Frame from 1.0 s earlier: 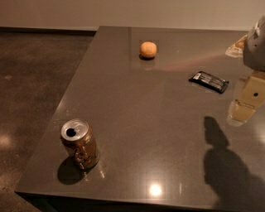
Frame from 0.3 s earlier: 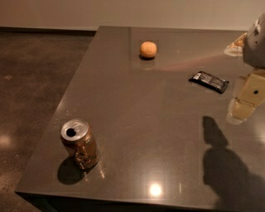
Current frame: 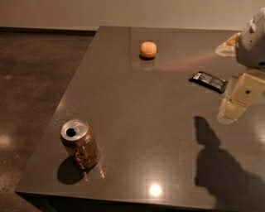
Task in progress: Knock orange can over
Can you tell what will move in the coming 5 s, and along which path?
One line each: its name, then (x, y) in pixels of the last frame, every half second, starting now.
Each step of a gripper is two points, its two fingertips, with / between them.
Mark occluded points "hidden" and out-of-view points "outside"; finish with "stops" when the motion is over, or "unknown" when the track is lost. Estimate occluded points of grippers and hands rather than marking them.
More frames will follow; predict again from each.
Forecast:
orange soda can: (80, 144) (80, 144) (80, 144) (80, 144) (80, 144) (80, 144) (80, 144) (82, 141) (87, 132) (114, 112) (139, 101)
robot gripper: (224, 121)/(217, 52) (190, 129)/(184, 58) (157, 140)/(153, 68) (129, 157)/(125, 82) (108, 170)/(106, 92) (90, 178)/(89, 99) (81, 170)/(81, 110) (78, 157)/(79, 118) (84, 147)/(85, 110) (112, 126)/(113, 90) (138, 112)/(138, 80)

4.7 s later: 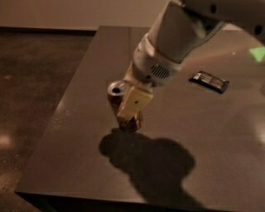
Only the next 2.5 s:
orange soda can: (125, 106) (146, 99) (165, 95) (175, 96) (178, 98) (178, 101)
robot gripper: (123, 118)/(124, 84) (145, 109)/(145, 78) (164, 105)/(162, 76) (173, 107)/(171, 80) (176, 109)/(174, 83) (175, 112)/(174, 86)

